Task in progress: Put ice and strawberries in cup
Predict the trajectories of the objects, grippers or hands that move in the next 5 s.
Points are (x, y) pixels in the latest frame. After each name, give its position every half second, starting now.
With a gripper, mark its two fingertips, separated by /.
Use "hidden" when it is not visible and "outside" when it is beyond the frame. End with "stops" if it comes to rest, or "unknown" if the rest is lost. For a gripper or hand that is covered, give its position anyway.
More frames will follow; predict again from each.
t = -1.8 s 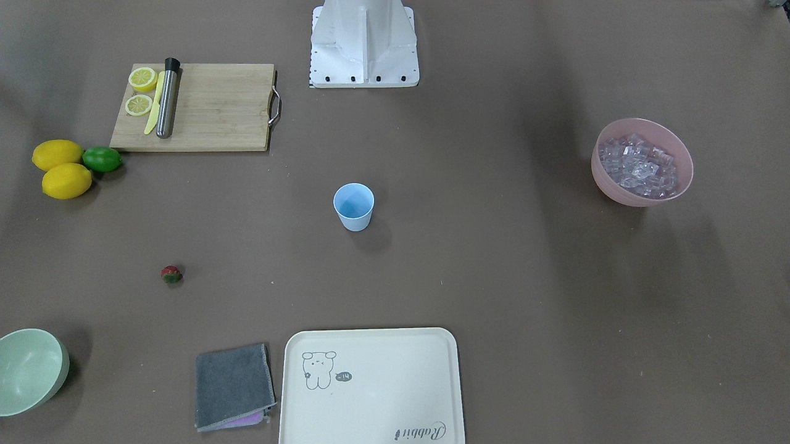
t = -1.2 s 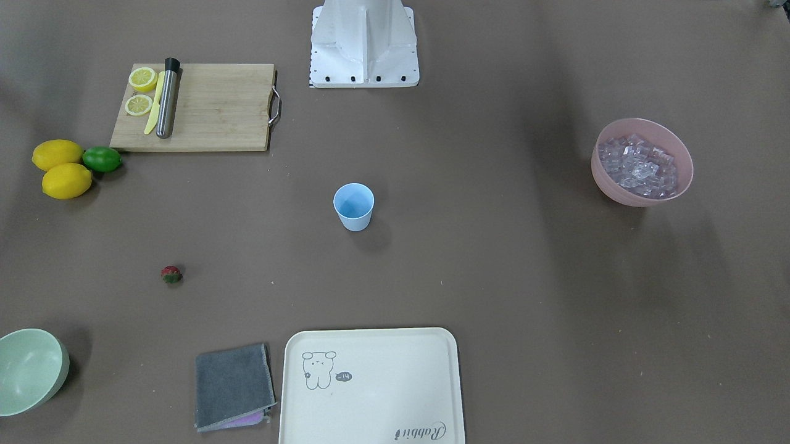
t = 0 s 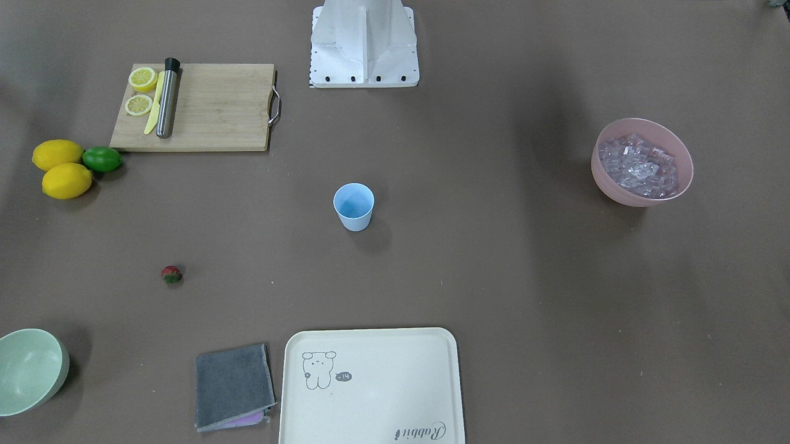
robot's left gripper: outside outside outside (778, 153)/(735, 136) (727, 166)/(686, 155) (689, 171)/(648, 164) (677, 167)/(637, 161) (672, 172)/(632, 166) (669, 178)/(629, 172) (661, 177)/(623, 170) (655, 176)/(622, 169)

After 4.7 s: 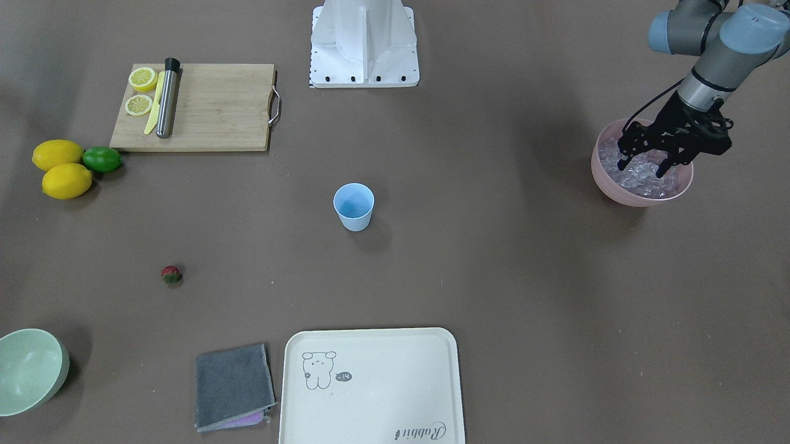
clear ice cube: (643, 170) (643, 171) (642, 171) (641, 169) (621, 173) (595, 180) (496, 185) (385, 189) (364, 193) (353, 199) (356, 207)
robot's left gripper: (657, 176)/(621, 169) (648, 176)/(626, 172) (644, 176)/(632, 173) (644, 173)/(631, 171) (644, 176)/(631, 172) (577, 187)/(565, 183) (463, 192)/(450, 189) (387, 193)/(373, 191) (359, 202)/(345, 201) (359, 199)/(338, 197) (386, 184)/(342, 177)

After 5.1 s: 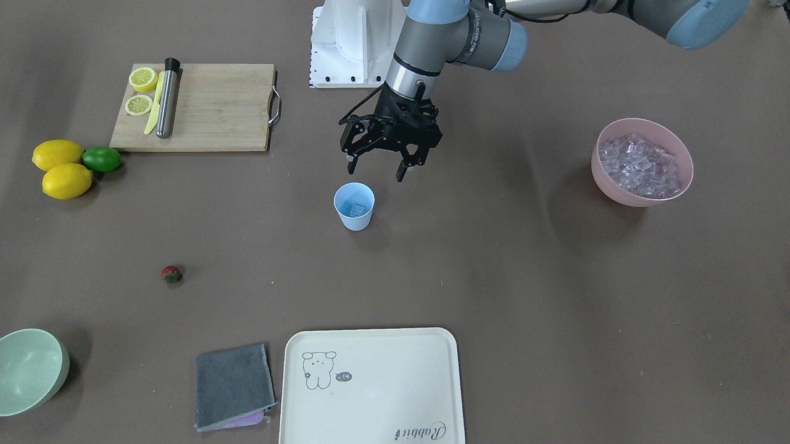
robot's left gripper: (397, 180)/(352, 172) (485, 151)/(435, 146) (617, 149)/(563, 140) (700, 153)/(646, 141) (704, 167)/(656, 155) (677, 174)/(634, 162) (666, 171)/(625, 159) (661, 171)/(624, 160) (653, 171)/(625, 162) stops

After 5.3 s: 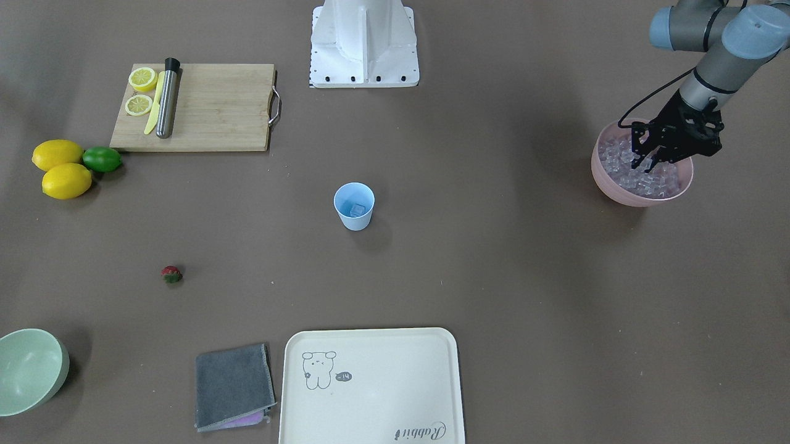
clear ice cube: (643, 164) (647, 161) (651, 159) (632, 159) (554, 168) (477, 176) (411, 180) (360, 185) (358, 194) (358, 201) (358, 203)
robot's left gripper: (645, 170)/(634, 167) (643, 168)/(633, 165) (647, 164)/(637, 160) (649, 165)/(639, 160) (586, 173)/(576, 168) (475, 182)/(466, 177) (394, 183)/(384, 179) (359, 193)/(348, 190) (359, 199)/(348, 196) (370, 196)/(344, 188) (403, 188)/(361, 173)

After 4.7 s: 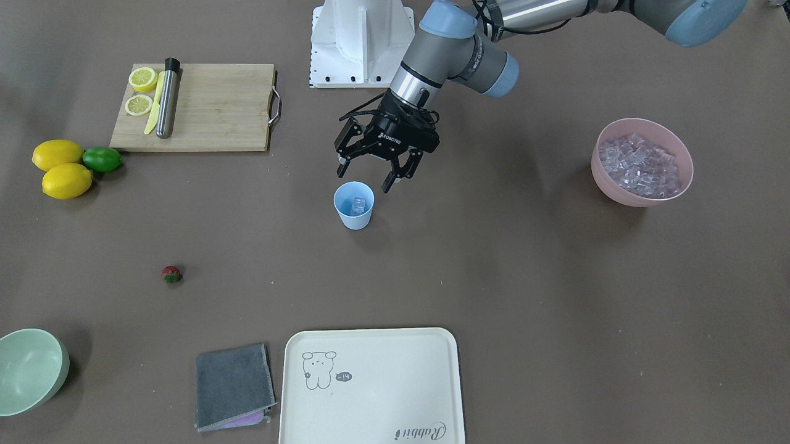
robot's left gripper: (382, 191)/(342, 177) (448, 182)/(403, 169) (614, 174)/(564, 158) (768, 167)/(722, 145) outside/(771, 135) stops
robot's right gripper: outside outside outside outside outside (126, 243)/(76, 241) (176, 263)/(128, 260) (185, 268)/(139, 264) (186, 271)/(147, 269) (188, 274)/(154, 272) (186, 275)/(170, 274)

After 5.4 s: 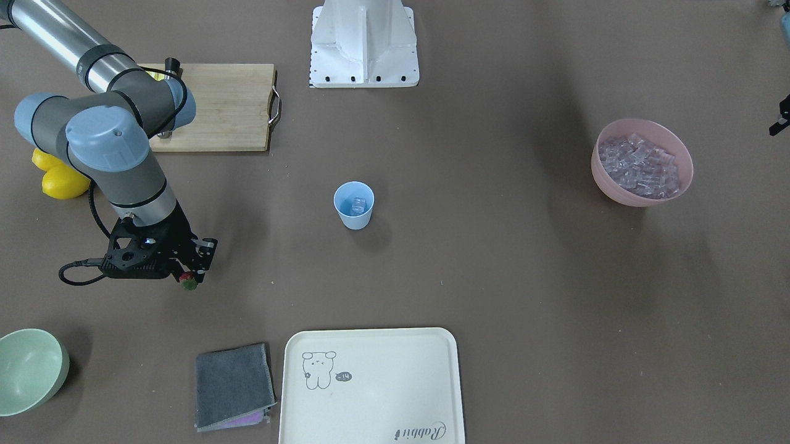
red strawberry: (188, 280) (243, 250) (299, 220) (353, 192) (353, 209) stops
robot's left gripper: outside/(774, 133) outside/(772, 134) outside/(772, 135) outside/(772, 134) outside/(771, 133) outside/(771, 133) outside/(770, 132) outside/(770, 129) outside/(770, 128) outside/(769, 126) outside/(782, 119)
robot's right gripper: (202, 279)/(185, 279) (273, 241)/(257, 243) (345, 206)/(329, 207) (363, 191)/(348, 193) (374, 187)/(338, 191) (349, 194)/(301, 201) (231, 216)/(178, 231) (62, 210)/(1, 225) outside outside outside

